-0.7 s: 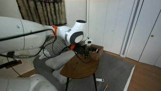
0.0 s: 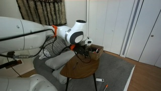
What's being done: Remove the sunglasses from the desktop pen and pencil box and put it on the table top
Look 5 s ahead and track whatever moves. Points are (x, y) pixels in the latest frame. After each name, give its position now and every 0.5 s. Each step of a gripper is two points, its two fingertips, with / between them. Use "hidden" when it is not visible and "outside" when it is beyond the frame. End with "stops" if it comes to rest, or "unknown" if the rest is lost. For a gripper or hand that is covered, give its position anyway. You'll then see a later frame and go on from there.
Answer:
gripper: (86, 58)/(78, 54) (88, 53)/(82, 48) (89, 45)/(84, 40) (90, 43)/(85, 38) (92, 40)/(88, 34) (96, 41)/(92, 37) (92, 40)/(87, 37) (92, 40)/(88, 37) (88, 43)/(84, 40) (88, 44)/(84, 42) (87, 45)/(84, 43)

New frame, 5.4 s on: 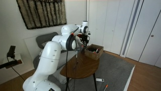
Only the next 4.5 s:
dark sunglasses: (84, 49) (84, 49) (84, 49) (83, 47) (83, 45) (84, 45) (84, 50) (85, 62) (87, 67) (87, 69)
gripper: (86, 45)/(84, 44) (86, 45)/(84, 44) (86, 45)/(85, 45) (85, 44)/(85, 44) (85, 41)/(85, 41) (87, 40)/(86, 40) (86, 44)/(86, 44) (88, 57)/(87, 57) (88, 60)/(86, 60) (87, 51)/(82, 51)

